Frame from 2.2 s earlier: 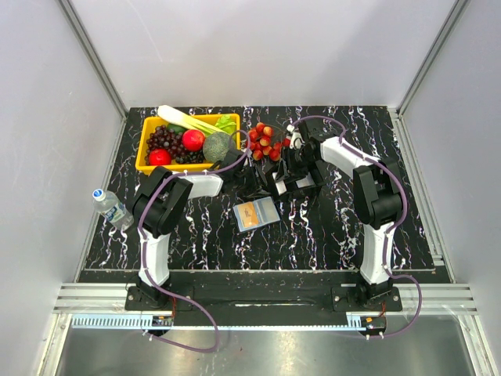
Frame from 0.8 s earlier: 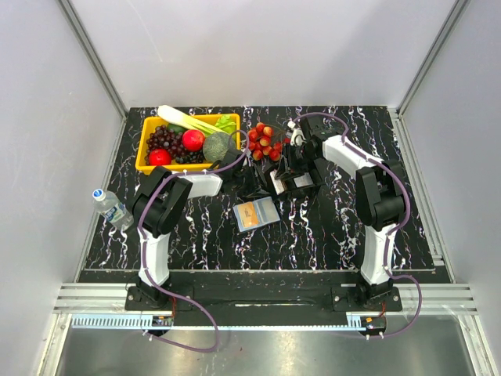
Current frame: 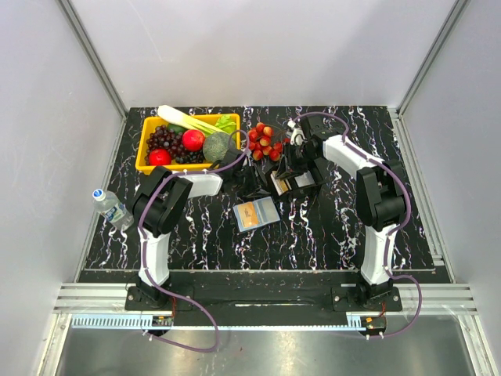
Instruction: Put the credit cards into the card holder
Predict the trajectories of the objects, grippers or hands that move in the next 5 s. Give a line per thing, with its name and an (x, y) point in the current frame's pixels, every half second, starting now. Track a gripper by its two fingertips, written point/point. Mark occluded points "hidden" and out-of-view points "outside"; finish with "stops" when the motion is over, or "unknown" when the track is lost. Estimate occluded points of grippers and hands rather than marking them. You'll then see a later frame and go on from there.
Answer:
orange credit card: (283, 183) (293, 182) (293, 181) (293, 181) (294, 181) (294, 180) (294, 180) (294, 180) (294, 179) (292, 178) (287, 179)
right gripper: (277, 177)/(283, 178) (271, 178)/(285, 177) (281, 175)/(295, 175) (289, 172)/(303, 173) (291, 173)/(302, 174) (293, 174)/(299, 174) (291, 174)/(297, 174) (288, 172)/(298, 172) (285, 168)/(300, 170) (281, 169)/(297, 173) (273, 173)/(292, 177)

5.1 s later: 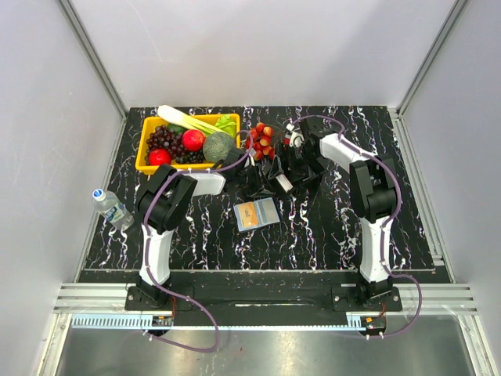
right gripper: (270, 177)/(289, 180) (275, 177)/(289, 179) (278, 176)/(288, 178) (280, 175)/(287, 176) (280, 174)/(287, 175) (280, 173)/(288, 174) (280, 172)/(290, 171) (280, 171)/(292, 169) (280, 174)/(294, 174) (275, 179)/(290, 178) (275, 175)/(290, 175)

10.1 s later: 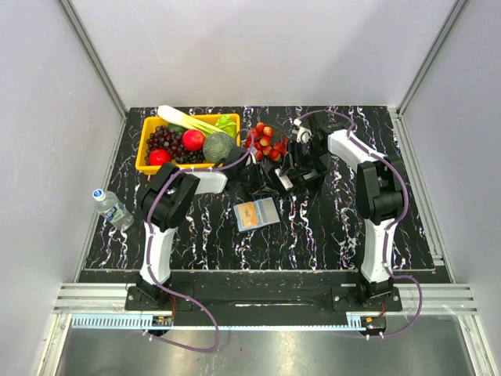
orange credit card: hidden (289, 176) (291, 175) (292, 174) (293, 173) (305, 160) (282, 177) (270, 191) (269, 199) stops
left gripper: (272, 193)/(278, 190) (272, 193)/(278, 190) (272, 193)/(278, 190) (272, 193)/(278, 190) (272, 193)/(278, 190) (266, 192)/(276, 187) (250, 203)/(260, 198) (242, 211)/(252, 207) stops
right gripper: (282, 172)/(289, 172) (285, 172)/(291, 171) (291, 171)/(295, 170) (295, 169)/(299, 169) (297, 168)/(302, 168) (306, 157)/(310, 158) (284, 176)/(288, 177) (272, 190)/(276, 192) (272, 197)/(276, 198) stops

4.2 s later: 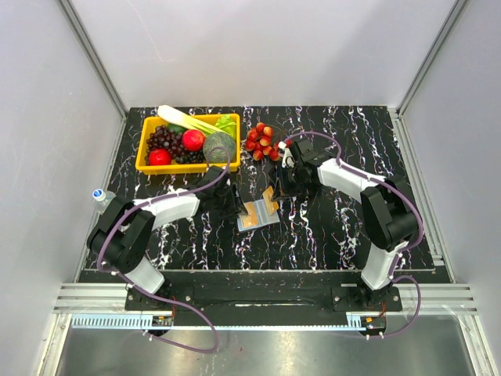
orange credit card: (270, 201) (270, 202) (271, 203) (271, 204) (271, 204) (274, 201) (282, 193) (281, 189) (275, 193) (266, 206) (264, 208)
left gripper: (240, 216)/(248, 213) (242, 215)/(250, 212) (243, 213)/(252, 210) (243, 212)/(253, 209) (246, 211)/(254, 208) (251, 208)/(258, 206) (255, 206)/(262, 204) (255, 204)/(263, 201) (250, 208)/(259, 205) (241, 219)/(248, 215) (240, 219)/(246, 215)
right gripper: (272, 198)/(276, 200) (273, 199)/(277, 201) (274, 201)/(278, 202) (274, 201)/(278, 202) (274, 201)/(278, 202) (277, 199)/(281, 200) (284, 191)/(288, 193) (282, 188)/(286, 190) (277, 192)/(281, 194) (268, 204)/(272, 206) (266, 207)/(270, 208)

